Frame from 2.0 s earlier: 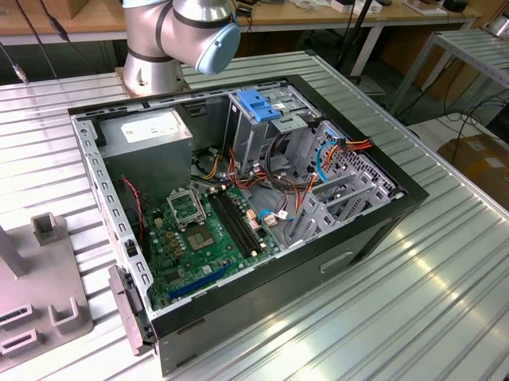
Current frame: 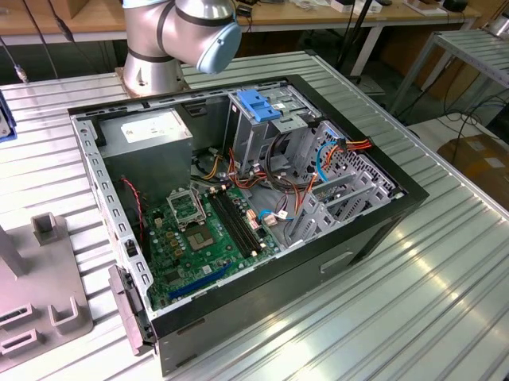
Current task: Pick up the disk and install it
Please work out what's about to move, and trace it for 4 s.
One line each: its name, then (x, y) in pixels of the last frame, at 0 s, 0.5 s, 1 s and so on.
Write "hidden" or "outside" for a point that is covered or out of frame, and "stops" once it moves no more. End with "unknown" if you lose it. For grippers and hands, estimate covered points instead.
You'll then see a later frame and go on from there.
hard disk in blue caddy: (4, 119) (7, 110) (10, 101) (13, 91) (17, 83) (21, 75) (26, 71) (31, 68) (37, 66)

